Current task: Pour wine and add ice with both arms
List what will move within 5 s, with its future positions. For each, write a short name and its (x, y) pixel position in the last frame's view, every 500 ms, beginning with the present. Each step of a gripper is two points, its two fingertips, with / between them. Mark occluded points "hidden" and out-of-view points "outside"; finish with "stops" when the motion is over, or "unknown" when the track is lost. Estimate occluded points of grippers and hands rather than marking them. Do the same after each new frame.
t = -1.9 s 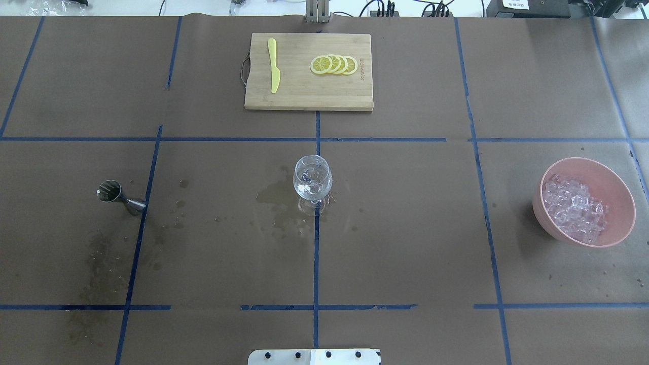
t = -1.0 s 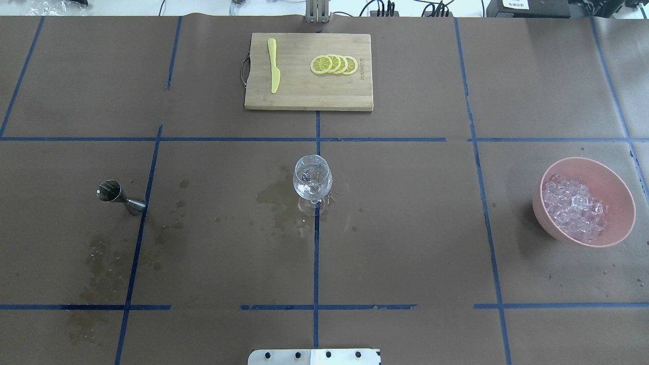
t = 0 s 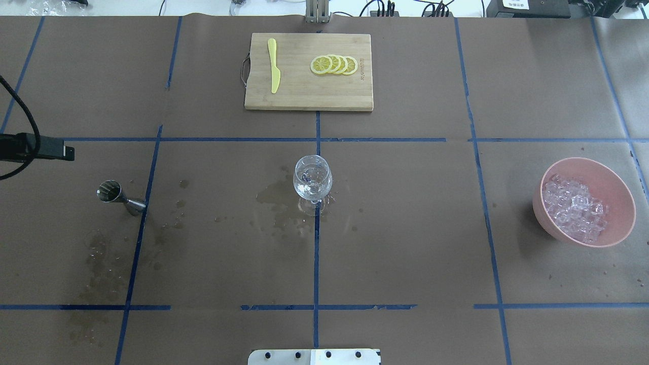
robot's left gripper: (24, 157)/(70, 155) (41, 195)/(84, 190) (69, 227)/(113, 221) (83, 222)/(128, 216) (98, 212)/(140, 206) (88, 207)/(129, 203) (91, 202)/(133, 199) (98, 201)/(139, 198) (100, 201)/(140, 197) (111, 200)/(144, 197) (114, 198)/(141, 195)

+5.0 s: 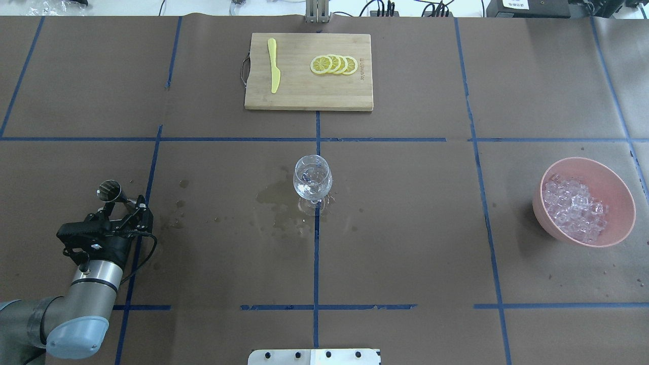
steel jigger: (121, 197) (121, 197) (121, 197) (117, 187) (111, 170) (151, 148) (193, 134) (215, 133) (227, 135) (236, 136) (249, 138)
robot's left gripper: (114, 198)/(142, 195) (113, 196)/(140, 193) (117, 194)/(136, 192) (120, 188)/(129, 187) (116, 168)/(125, 166) (153, 143)/(162, 142) (199, 128)/(210, 128) (215, 131)/(226, 132) (230, 130)/(241, 132) (235, 132)/(245, 135) (247, 131)/(258, 135)
robot's right gripper: outside outside outside outside outside outside outside outside outside outside (648, 113)/outside

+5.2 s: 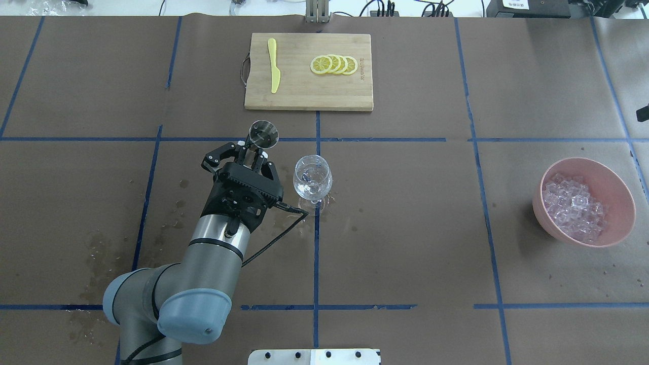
steel jigger: (257, 140) (269, 148) (276, 152) (279, 154) (275, 152) (272, 147) (272, 142) (273, 139) (274, 138) (254, 142) (229, 148)
robot's left gripper: (252, 134)/(262, 139) (262, 142)/(271, 148) (271, 143)/(279, 150) (273, 143)/(279, 150) (270, 139)/(274, 147) (269, 130)/(271, 138) (267, 127)/(269, 136) (271, 124)/(272, 132) (271, 123)/(272, 131) (269, 125)/(273, 133) (245, 130)/(251, 137)
robot's right gripper: (638, 115)/outside (616, 122)/outside (616, 129)/outside stops

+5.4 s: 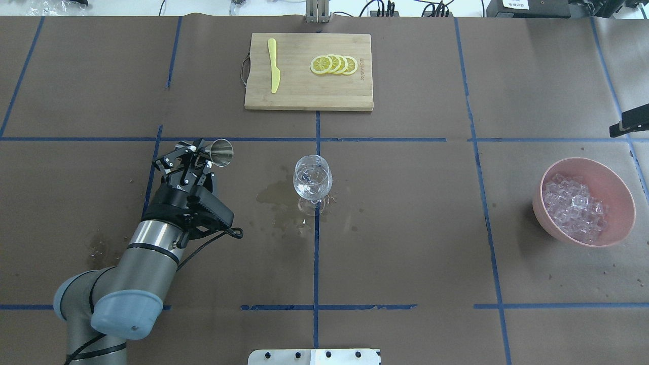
steel jigger: (210, 152) (138, 156) (102, 159) (94, 160) (93, 161) (92, 162) (92, 164) (91, 168) (97, 177) (105, 188) (112, 198)
clear ice cube: (571, 202) (571, 202) (571, 202) (571, 202) (571, 202) (571, 202) (572, 198) (574, 191) (571, 186) (567, 181) (564, 177)
robot's left gripper: (199, 139)/(206, 146) (128, 146)/(137, 152) (97, 146)/(108, 152) (96, 149)/(107, 155) (95, 150)/(106, 156) (95, 150)/(106, 156) (96, 151)/(107, 157) (96, 160)/(107, 164) (99, 173)/(109, 175) (98, 188)/(108, 189) (121, 192)/(130, 193)
robot's right gripper: (611, 131)/outside (591, 157)/(631, 161) (567, 186)/(606, 189) (557, 197)/(596, 199) (559, 200)/(595, 202) (567, 200)/(580, 201) (575, 193)/(587, 194) (572, 188)/(584, 189) (566, 182)/(577, 183) (563, 177)/(574, 178) (562, 174)/(573, 175)

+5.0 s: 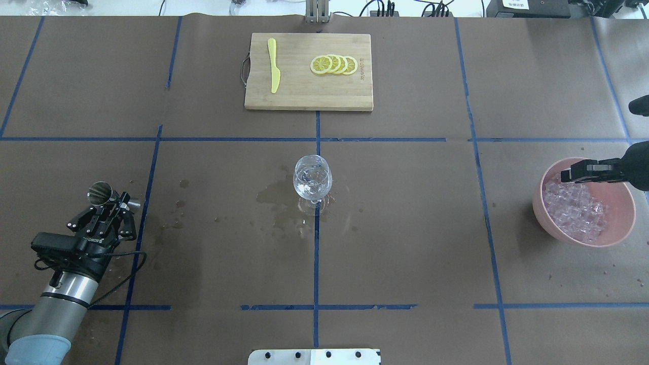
clear ice cube: (564, 177) (564, 176) (564, 176) (564, 176) (563, 176) (555, 174) (522, 167) (483, 159) (444, 151) (395, 144) (342, 152)
robot's left gripper: (120, 192)/(129, 193) (124, 193)/(133, 194) (125, 194)/(134, 196) (125, 195)/(134, 197) (123, 195)/(134, 197) (115, 195)/(141, 200) (107, 200)/(145, 208) (105, 206)/(141, 217) (90, 222)/(125, 235) (79, 250)/(115, 261) (74, 268)/(110, 276)
robot's right gripper: (562, 174)/(573, 175) (561, 173)/(572, 174) (561, 173)/(572, 174) (562, 174)/(572, 174) (561, 173)/(572, 174) (555, 170)/(566, 171) (527, 160)/(537, 162) (483, 147)/(493, 151) (436, 144)/(446, 148) (387, 133)/(397, 138) (332, 148)/(343, 152)

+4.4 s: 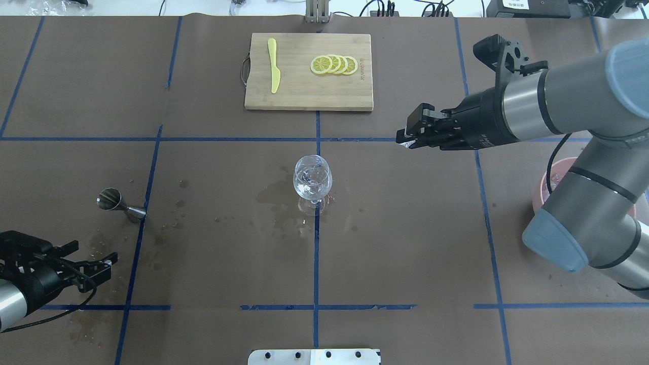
clear ice cube: (406, 143) (349, 150) (325, 161) (310, 171) (311, 178) stops
robot's left gripper: (81, 244)/(117, 255) (77, 268)/(112, 276) (61, 264)/(97, 269) (56, 267)/(93, 270) (50, 263)/(87, 267) (27, 243)/(65, 251) outside/(23, 194) outside outside outside outside
robot's right gripper: (397, 135)/(407, 140) (341, 141)/(353, 145) (313, 167)/(325, 171) (302, 164)/(314, 168) (294, 159)/(317, 167) (303, 147)/(347, 162) (367, 128)/(410, 139) (441, 129)/(484, 126) (541, 110)/(580, 98) (633, 123)/outside outside

